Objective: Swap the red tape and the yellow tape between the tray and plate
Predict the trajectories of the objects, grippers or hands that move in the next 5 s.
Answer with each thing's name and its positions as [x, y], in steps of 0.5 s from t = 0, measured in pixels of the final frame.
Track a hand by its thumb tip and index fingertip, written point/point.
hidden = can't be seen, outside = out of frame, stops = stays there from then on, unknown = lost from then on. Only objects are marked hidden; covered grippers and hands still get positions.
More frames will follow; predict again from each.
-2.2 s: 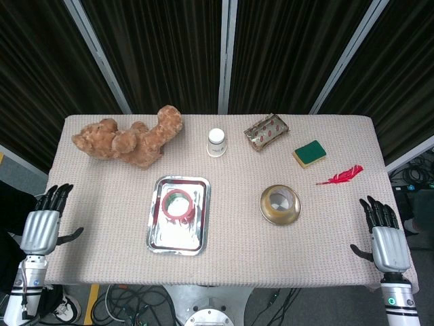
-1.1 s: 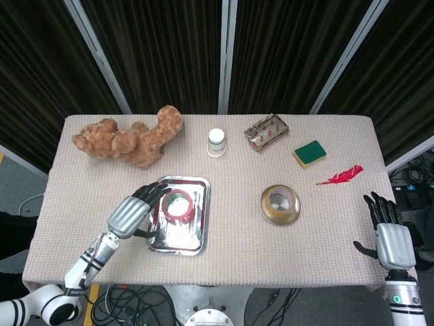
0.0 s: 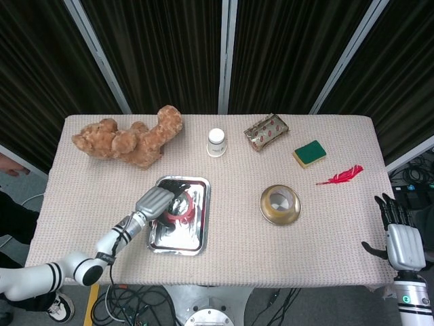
red tape roll: [178, 205] [178, 205] [180, 203] [196, 191] [222, 185] [236, 189] [238, 188] stops
left robot hand: [174, 227]/[190, 186] [173, 225]/[190, 188] [173, 222]/[191, 187] [188, 208]/[207, 174] [213, 202]/[234, 169] [227, 204]/[249, 173] [201, 201]/[218, 165] [161, 202]/[169, 161] [112, 220]/[106, 177] [100, 225]/[91, 183] [97, 227]/[87, 185]
right robot hand: [362, 242]/[375, 196] [363, 243]/[376, 197] [364, 244]/[377, 198] [366, 243]/[382, 197] [371, 242]/[389, 197] [376, 242]/[394, 199] [364, 240]/[379, 195] [343, 233]/[349, 187] [305, 223]/[297, 178] [287, 223]/[276, 181] [282, 220]/[272, 182]

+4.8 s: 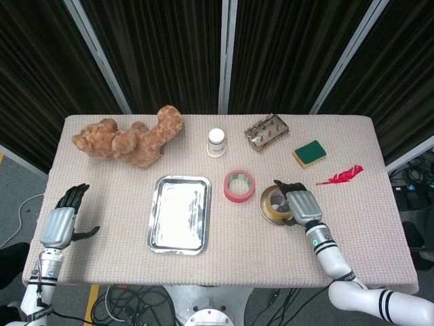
red tape roll: [239, 186] [239, 186] [239, 186] [239, 186] [239, 186] [239, 186] [245, 187] [268, 198] [280, 202] stops
yellow tape roll: [280, 202] [277, 202] [249, 220] [240, 230] stops
left robot hand: [99, 227]/[89, 185] [94, 227]/[83, 185] [90, 231]/[78, 190] [89, 232]/[76, 192] [89, 230]/[76, 189] [91, 228]/[78, 187] [94, 229]/[80, 187] [97, 229]/[86, 187] [104, 230]/[95, 188] [127, 231]/[128, 187] [177, 239]/[197, 198]
right robot hand: [283, 221]/[274, 181] [280, 219]/[270, 185] [254, 235]/[237, 204] [247, 242]/[224, 205] [251, 212]/[233, 171] [239, 205]/[222, 167] [243, 203]/[230, 172] [267, 214]/[253, 181] [280, 217]/[269, 177] [295, 209]/[290, 164] [330, 194]/[341, 144]

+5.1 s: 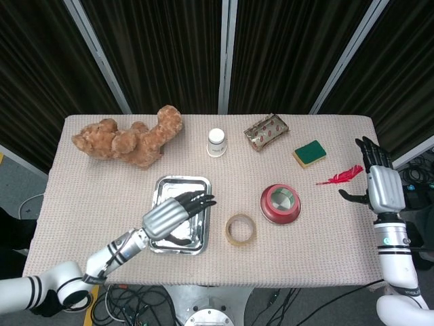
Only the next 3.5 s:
yellow tape roll: [241, 230] [241, 230] [241, 230] [241, 230] [239, 231] [199, 203] [186, 203] [186, 202]
left robot hand: [191, 241]/[216, 202] [221, 250]/[256, 220] [229, 248]/[263, 221] [231, 247]/[260, 226] [232, 245]/[256, 227] [195, 220]/[215, 194] [182, 220]/[201, 186] [143, 206]/[146, 167]
right robot hand: [339, 190]/[355, 139] [361, 194]/[385, 145] [369, 198]/[396, 149] [373, 198]/[402, 150] [374, 198]/[403, 150] [368, 198]/[395, 151] [361, 198]/[386, 149] [356, 220]/[371, 171]

